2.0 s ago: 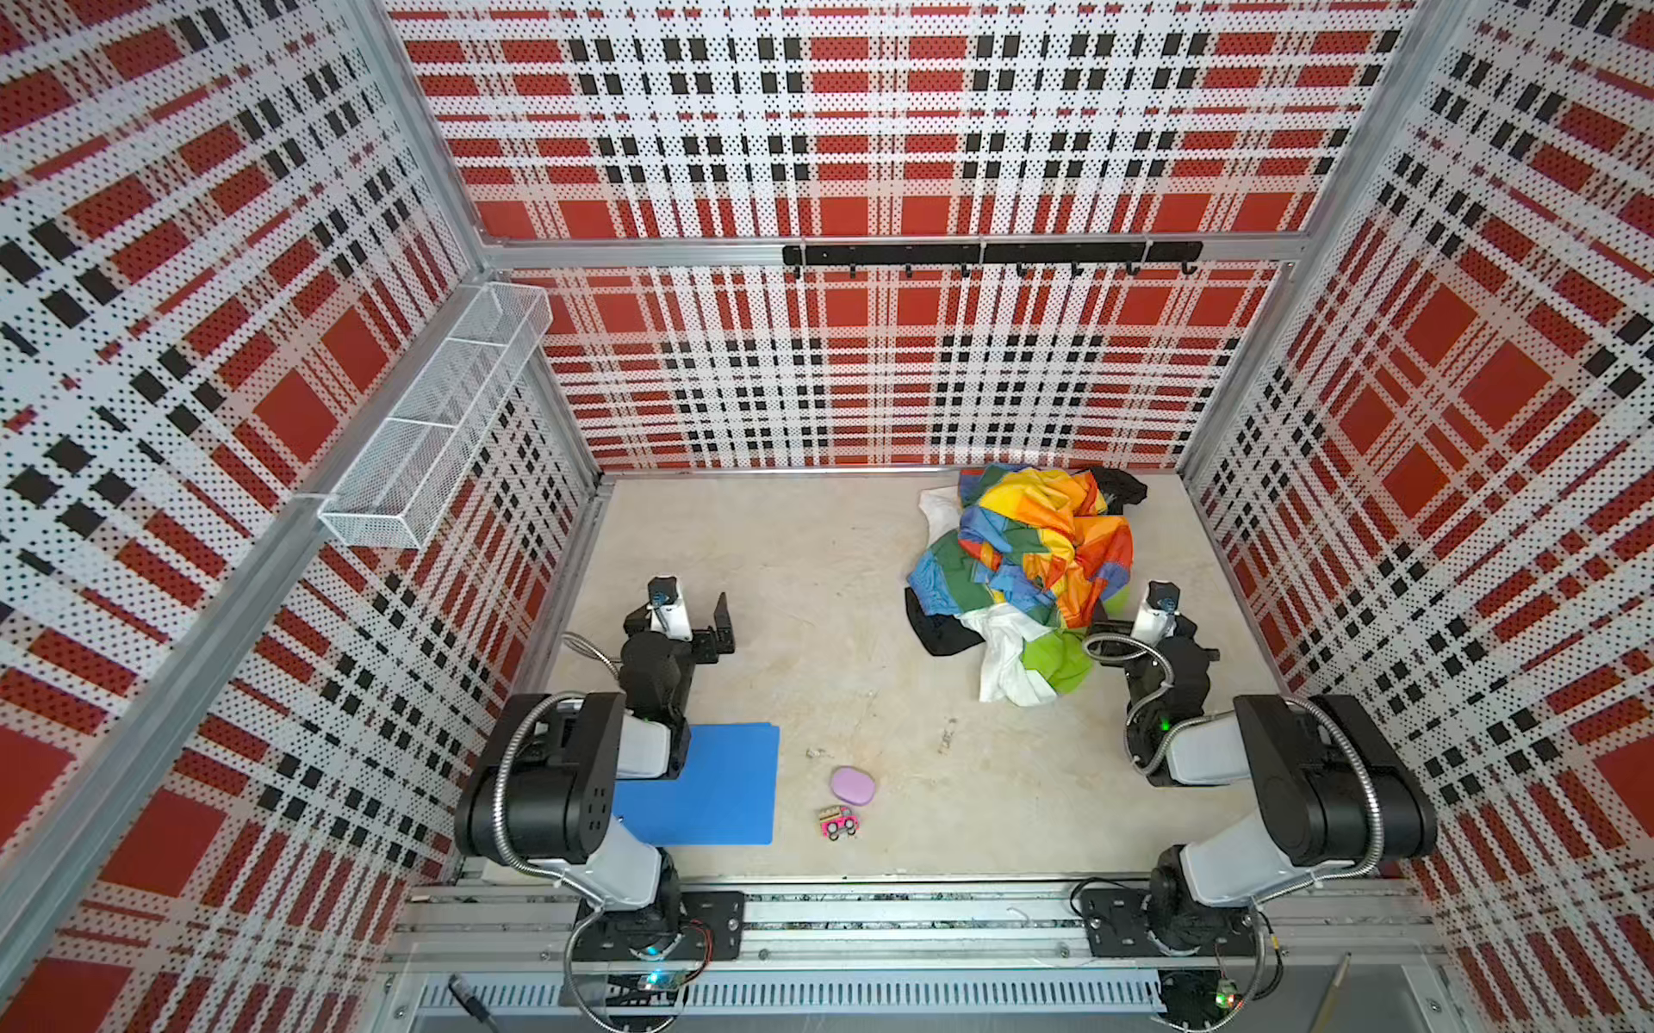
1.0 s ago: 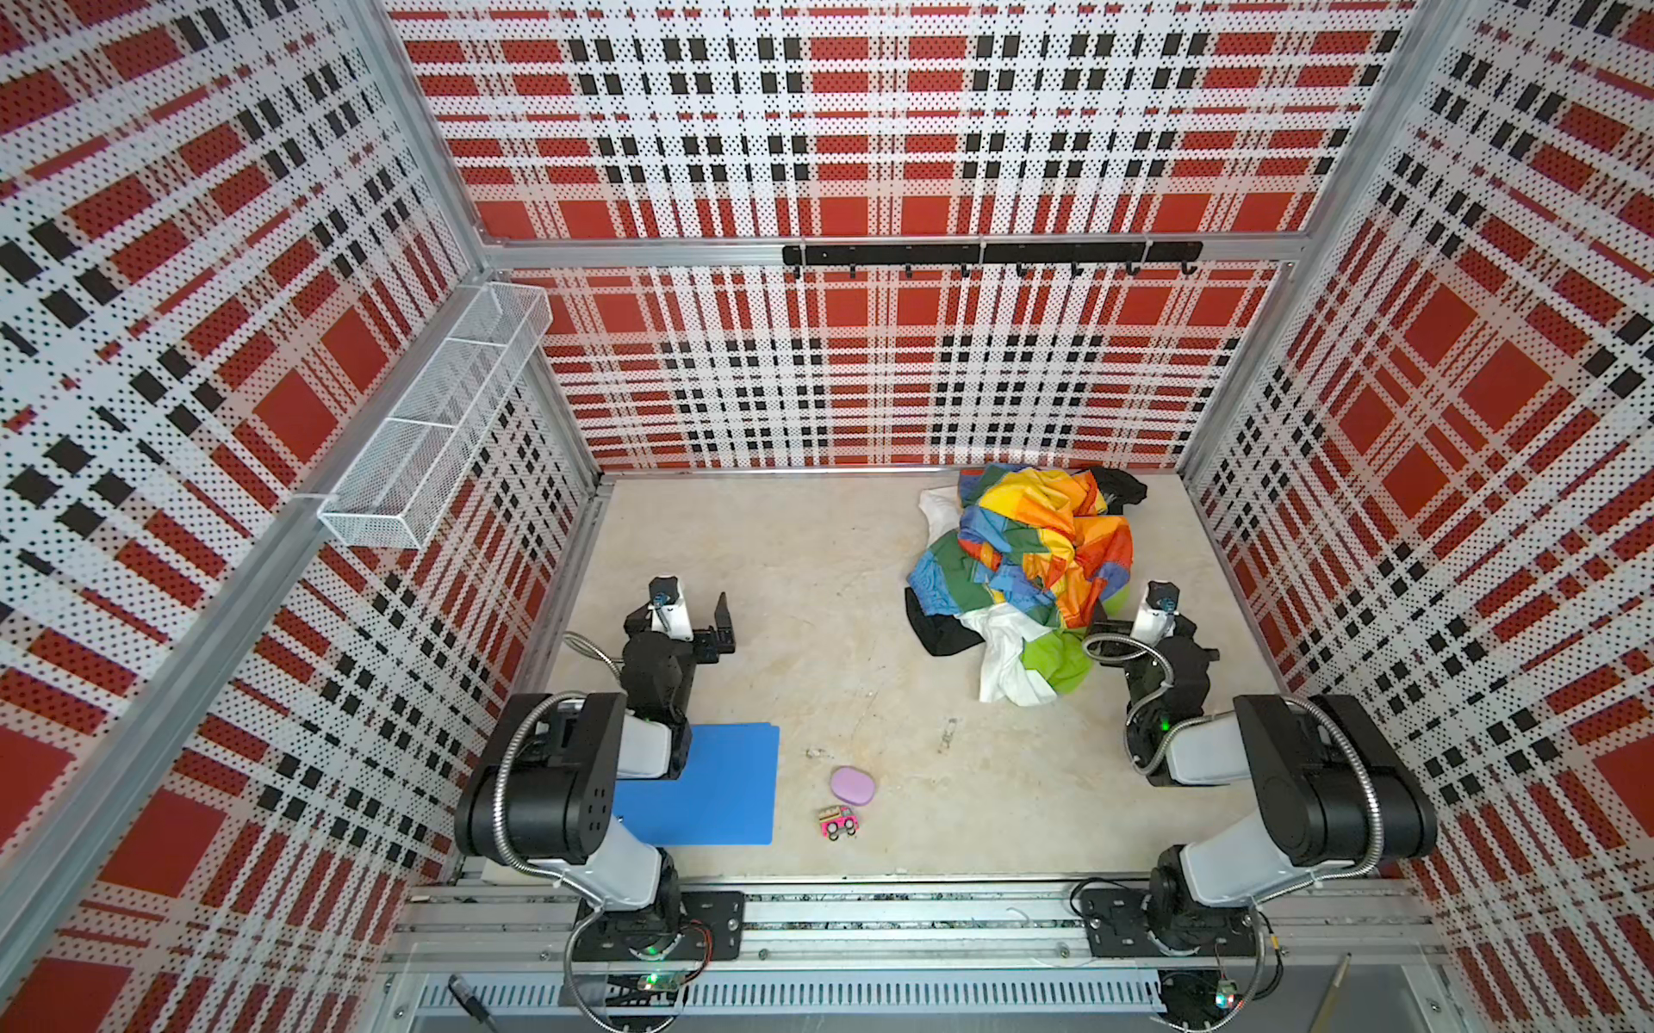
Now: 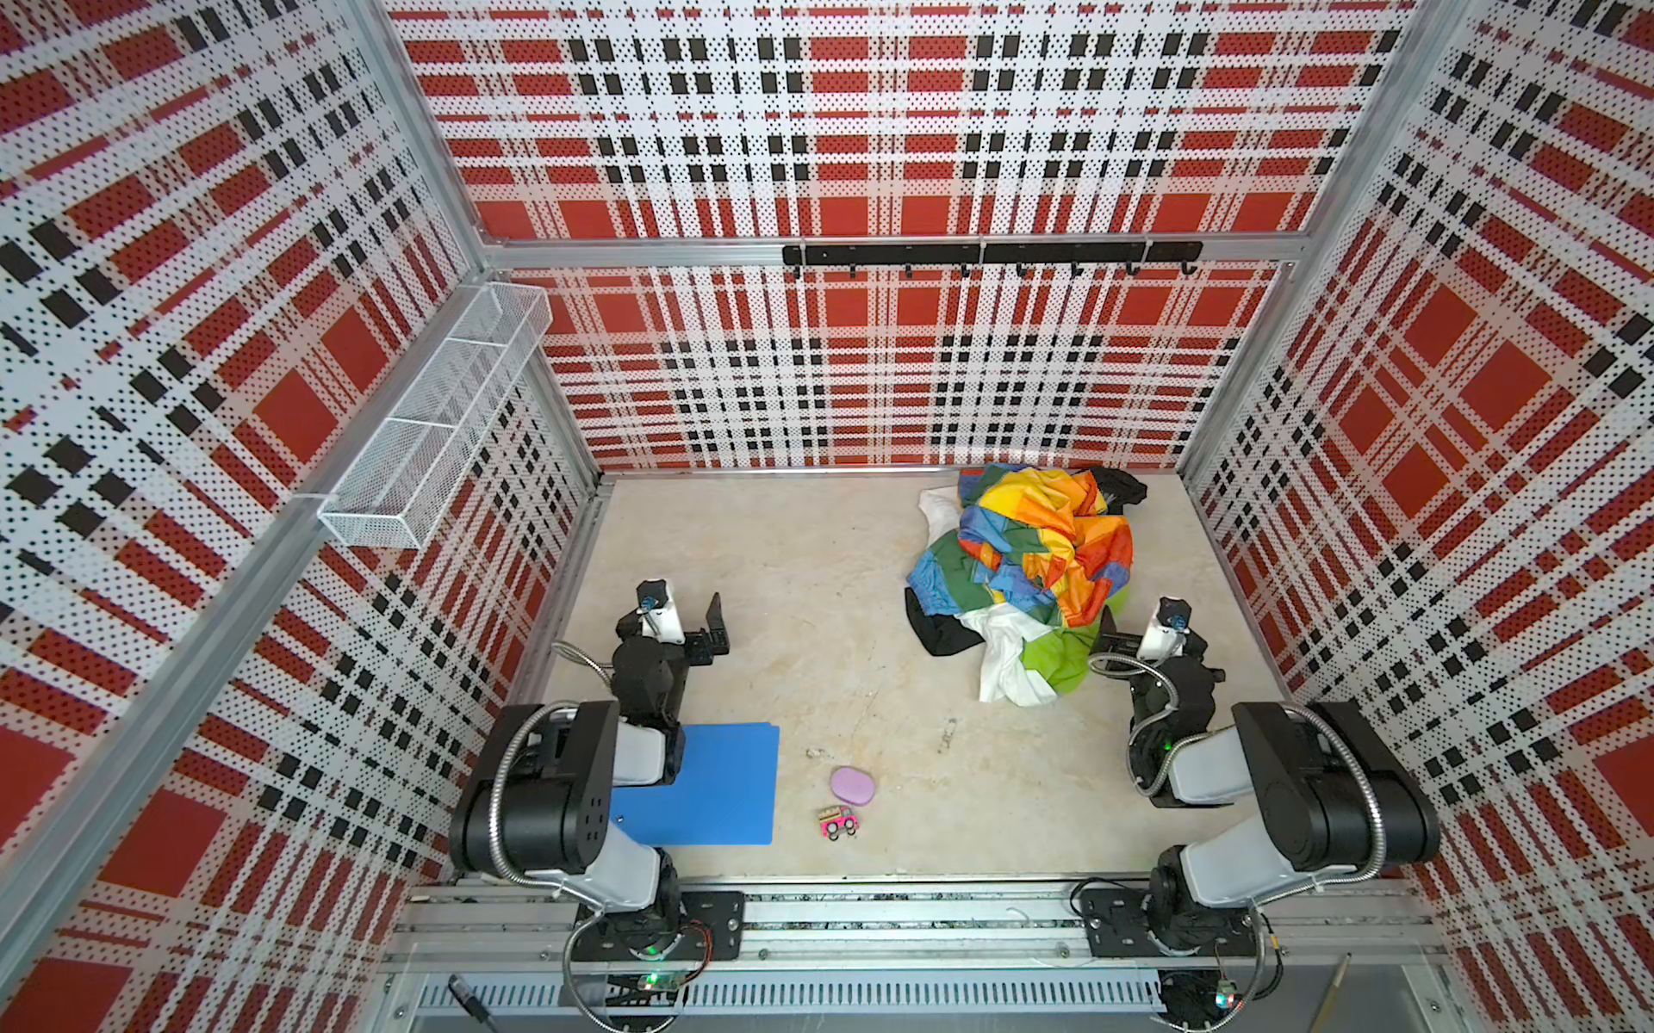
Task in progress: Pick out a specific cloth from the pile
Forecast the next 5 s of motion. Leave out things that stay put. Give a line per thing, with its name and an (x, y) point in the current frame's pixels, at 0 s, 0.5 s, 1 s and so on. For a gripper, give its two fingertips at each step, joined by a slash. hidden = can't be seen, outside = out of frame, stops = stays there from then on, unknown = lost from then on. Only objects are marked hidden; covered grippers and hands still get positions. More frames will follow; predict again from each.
rainbow striped cloth: (1026, 545) (1026, 545) (1026, 545) (1025, 545) (1014, 543) (1006, 536) (1001, 537) (1000, 537) (1000, 533) (986, 511) (981, 536)
robot's left gripper: (654, 599)/(715, 596) (668, 546)/(735, 543) (768, 469)/(829, 476) (822, 524)/(873, 538) stops
robot's right gripper: (1107, 609)/(1172, 617) (1150, 551)/(1225, 566) (1159, 494)/(1228, 519) (1076, 550)/(1130, 573) (1066, 577)/(1083, 585) (1049, 482)/(1056, 484) (1016, 515)/(1053, 529) (1046, 530)/(1103, 552) (1063, 545)/(1071, 548) (1036, 459)/(1040, 461) (1016, 535)/(1025, 539)

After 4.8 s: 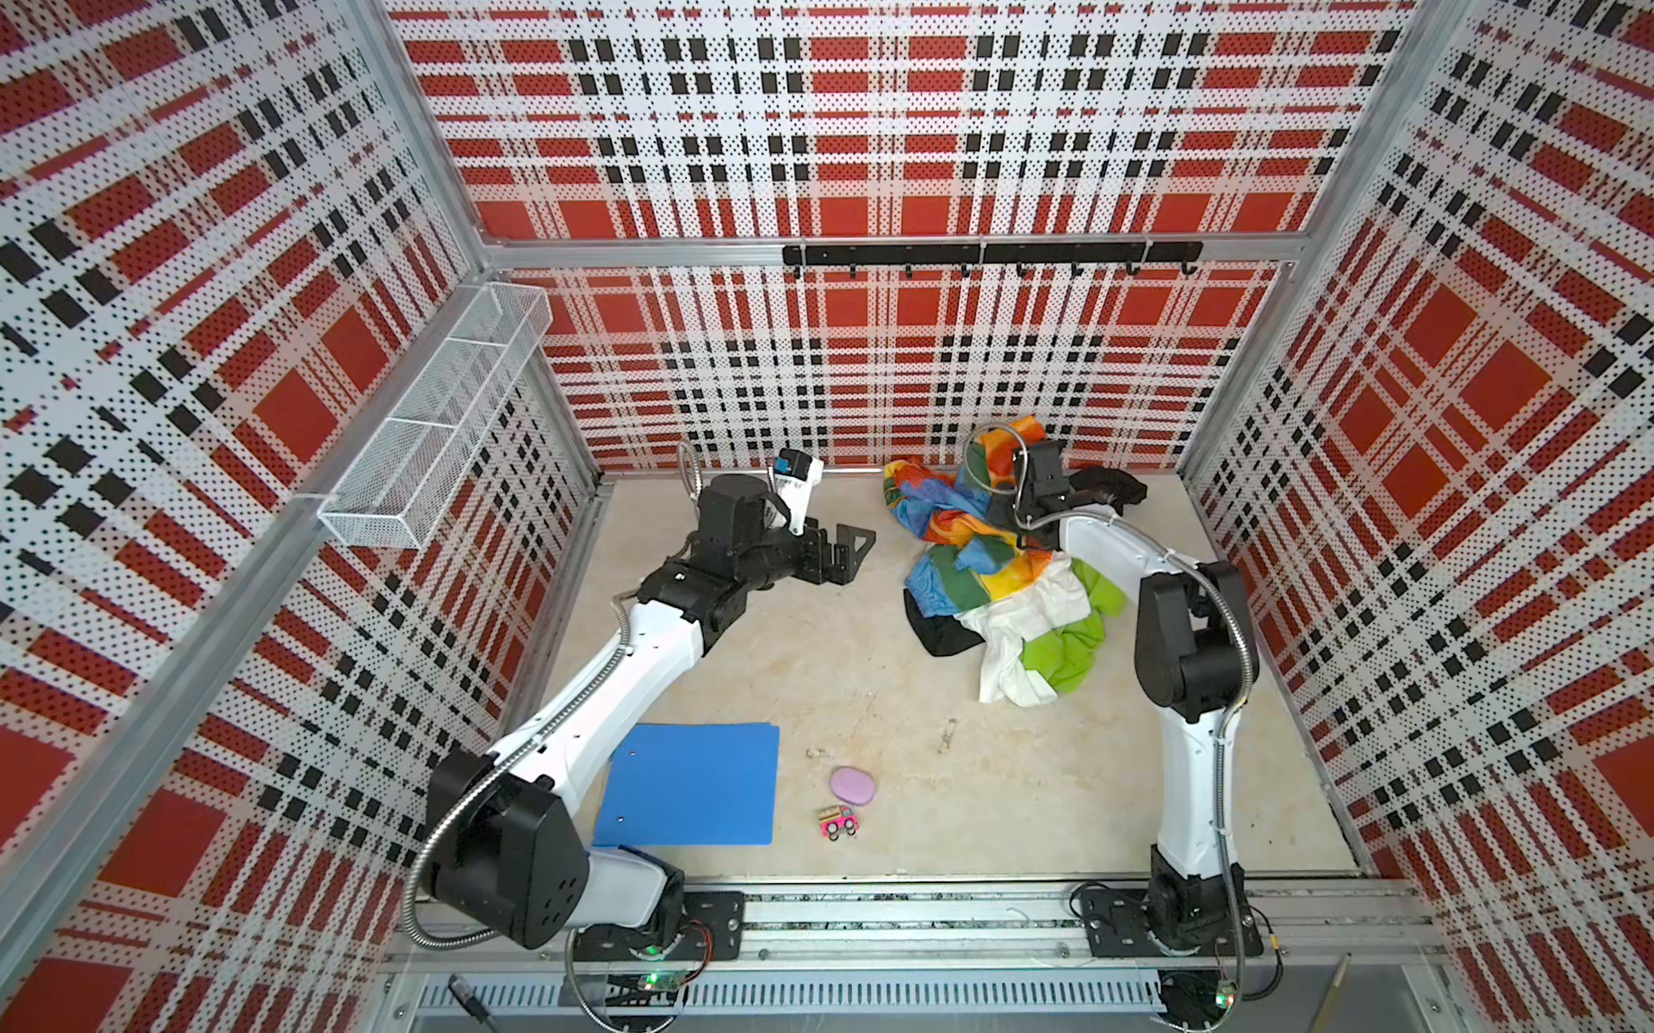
lime green drawstring shorts: (1075, 617) (1093, 659) (1097, 648) (1098, 644) (1105, 635) (1125, 600) (1146, 564) (1153, 559) (1159, 546) (1180, 516) (1200, 440)
rainbow striped cloth: (972, 524) (995, 553) (1005, 551) (1008, 550) (1009, 548) (1013, 547) (1011, 547) (1004, 550) (1003, 553) (1010, 556) (1024, 564)
white cloth: (1023, 625) (1042, 674) (1043, 668) (1044, 666) (1052, 665) (1084, 654) (1111, 643) (1110, 646) (1111, 650) (1115, 656) (1128, 666)
black cloth: (943, 622) (959, 664) (959, 664) (959, 664) (967, 667) (1006, 676) (1044, 684) stops
robot's left gripper: (821, 523)/(874, 538) (821, 523)/(874, 538) (833, 526)/(884, 544) (856, 536)/(902, 560) (856, 539)/(901, 564) (861, 542)/(907, 568) (870, 550)/(916, 577) (872, 556)/(918, 583) (880, 568)/(927, 594) stops
robot's right gripper: (1004, 504)/(1009, 506) (1035, 563)/(1052, 569) (1073, 551)/(1118, 570) (1116, 621)/(1160, 655) (1126, 607)/(1136, 616) (1155, 538)/(1156, 539) (1144, 491)/(1146, 492) (1175, 493)/(1177, 494) (1201, 447)/(1202, 448) (1230, 396)/(1231, 396) (1273, 307)/(1273, 308)

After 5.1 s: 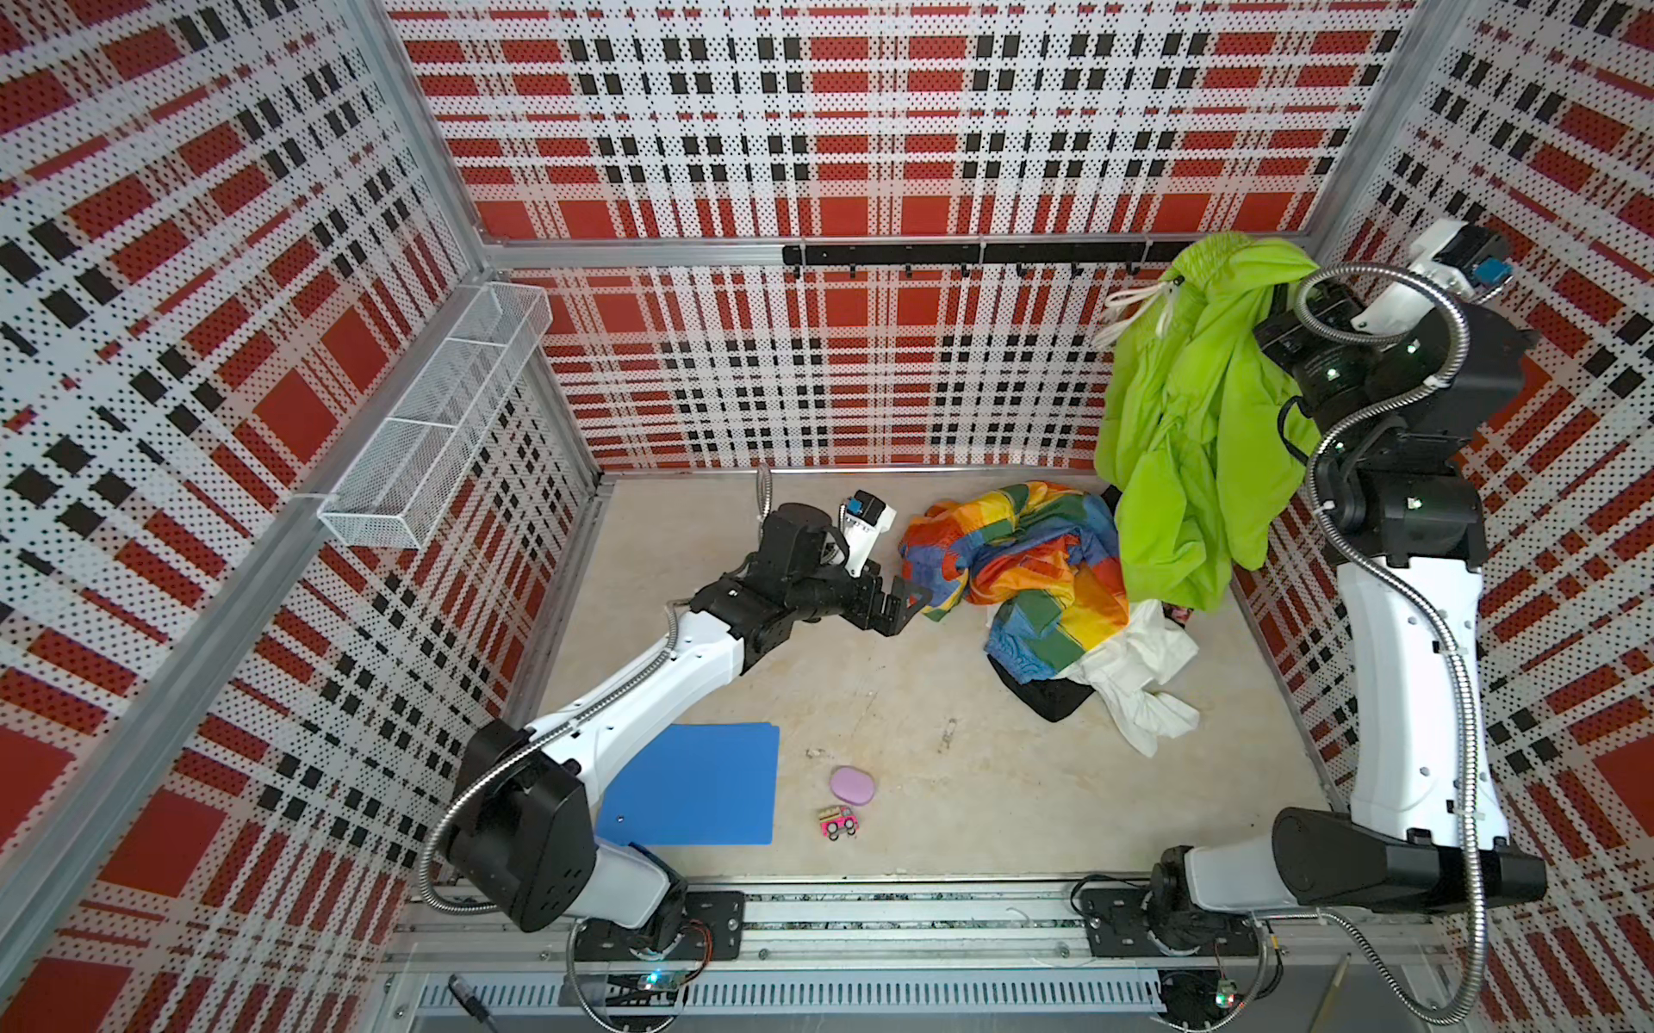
lime green drawstring shorts: (1204, 416) (1107, 403) (922, 438) (820, 485) (773, 486) (786, 517) (732, 515) (716, 510) (767, 529) (763, 554) (774, 560)
robot's left gripper: (883, 569)/(930, 597) (826, 522)/(873, 541) (704, 486)/(754, 489) (624, 487)/(676, 474) (646, 475)/(691, 472) (721, 480)/(722, 480) (687, 403)/(688, 403) (704, 344)/(705, 344) (687, 415)/(688, 414) (710, 440)/(711, 440) (798, 512)/(799, 512)
robot's right gripper: (1281, 274)/(1282, 275) (1214, 191)/(1215, 191) (955, 225)/(955, 225) (783, 319)/(784, 319) (756, 325)/(756, 325) (766, 362)/(766, 362) (783, 413)/(812, 420) (840, 490)/(884, 488) (866, 543)/(914, 538) (875, 555)/(925, 550) (886, 561)/(937, 557)

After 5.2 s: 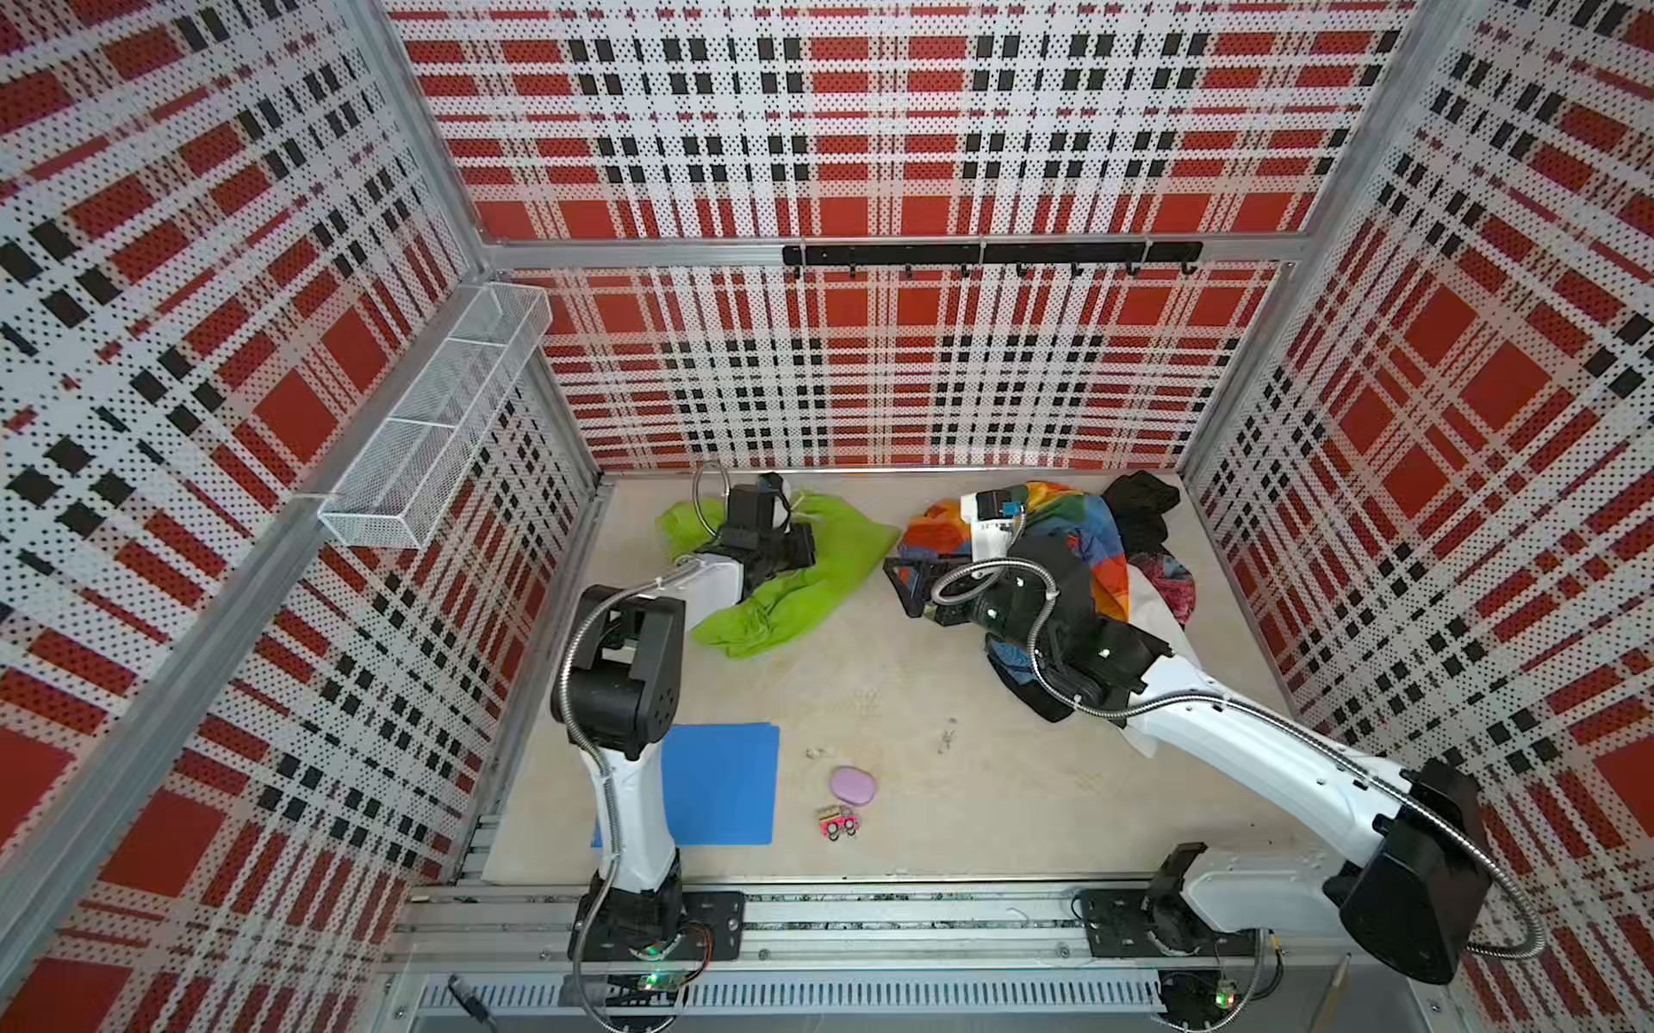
lime green drawstring shorts: (778, 560) (759, 558) (724, 558) stops
robot's left gripper: (812, 539)/(813, 539) (813, 552)/(818, 551) (770, 541)/(799, 530) (757, 485)/(813, 472) (751, 517)/(813, 513) (655, 620)/(719, 605) (651, 628)/(715, 620) (660, 615)/(723, 612) (660, 596)/(722, 595) stops
robot's right gripper: (887, 563)/(939, 559) (901, 572)/(954, 568) (920, 574)/(970, 565) (934, 605)/(980, 590) (959, 603)/(1008, 589) (1000, 606)/(1063, 602) (1054, 611)/(1123, 615) (1099, 598)/(1168, 612) stops

